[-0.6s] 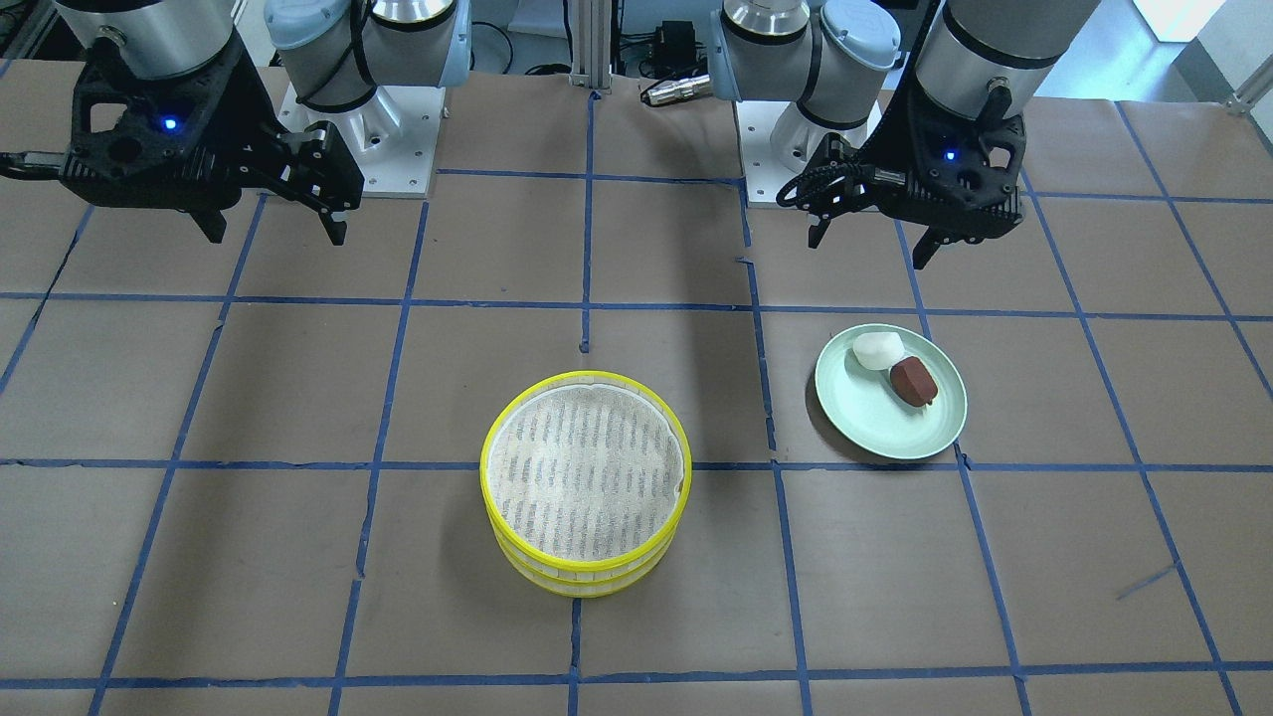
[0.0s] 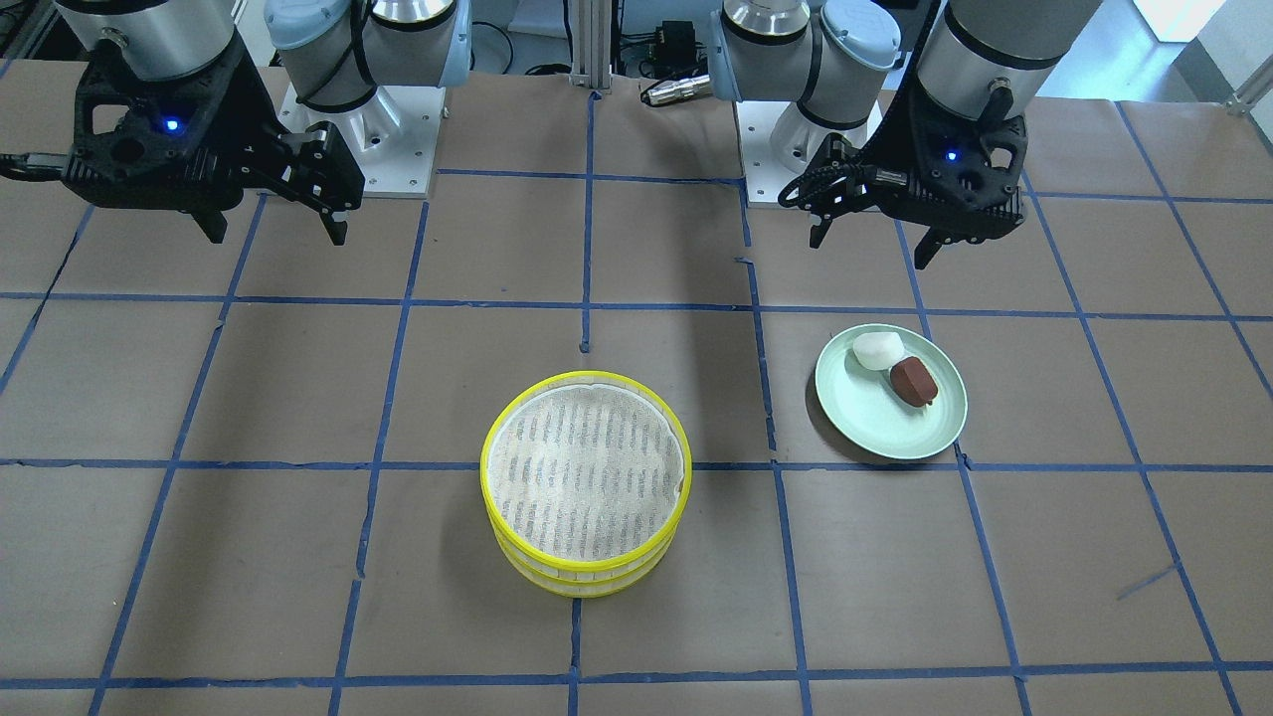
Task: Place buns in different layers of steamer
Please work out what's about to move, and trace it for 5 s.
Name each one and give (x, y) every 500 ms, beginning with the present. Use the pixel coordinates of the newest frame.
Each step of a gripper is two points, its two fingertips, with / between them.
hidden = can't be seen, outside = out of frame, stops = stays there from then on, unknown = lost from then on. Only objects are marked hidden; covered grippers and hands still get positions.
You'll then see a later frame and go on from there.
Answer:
yellow-rimmed steamer layer: (587, 475) (587, 475) (587, 475) (585, 470) (584, 463) (502, 450) (314, 428) (256, 415) (198, 403) (221, 402) (276, 406)
white bun: (875, 350) (875, 350) (875, 350) (875, 350) (875, 350) (875, 350) (875, 350) (777, 399) (678, 447) (648, 482) (644, 511)
robot's left gripper: (911, 263)/(817, 244) (928, 279)/(838, 264) (918, 345)/(844, 338) (920, 350)/(852, 348) (916, 345)/(852, 345) (904, 337)/(847, 338) (890, 344)/(881, 343) (823, 366)/(820, 365) (686, 420)/(683, 420) (642, 460)/(624, 458) (760, 447)/(683, 435)
robot's right gripper: (339, 240)/(229, 237) (363, 296)/(262, 294) (494, 436)/(405, 439) (515, 474)/(439, 476) (488, 473)/(474, 473) (439, 434)/(432, 434) (203, 437)/(194, 439) (68, 419)/(58, 421) (65, 417)/(56, 418) (69, 415)/(60, 416) (159, 411)/(150, 412)

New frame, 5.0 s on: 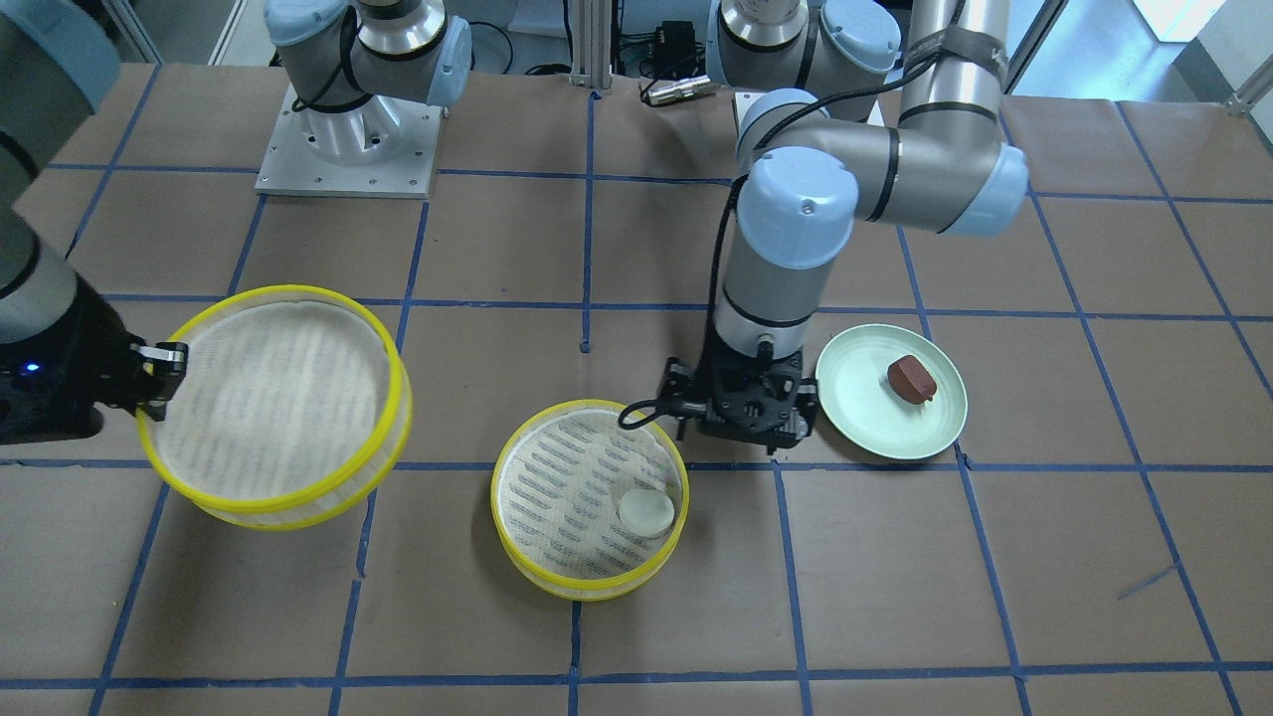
yellow-rimmed steamer layer: (276, 406) (388, 435) (499, 464) (595, 488) (597, 479) stops
brown bun: (913, 380) (913, 380) (913, 380) (916, 381) (935, 392) (884, 399) (812, 411) (686, 437) (612, 466) (658, 499) (658, 499)
robot's left gripper: (760, 447)/(683, 435) (937, 374)/(860, 361) (947, 355)/(882, 348) (939, 379)/(879, 373) (933, 386)/(922, 384) (923, 397)/(911, 395) (813, 401)/(800, 399) (660, 409)/(651, 407) (602, 457)/(576, 451) (675, 470)/(593, 449) (831, 409)/(743, 389)
robot's right gripper: (159, 411)/(150, 412) (359, 433)/(351, 433) (477, 468)/(470, 467) (492, 467)/(484, 466) (494, 460)/(487, 459) (494, 456)/(487, 455) (499, 450)/(460, 445) (403, 369)/(304, 367) (368, 274)/(262, 276) (356, 267)/(249, 268) (349, 264)/(240, 264)

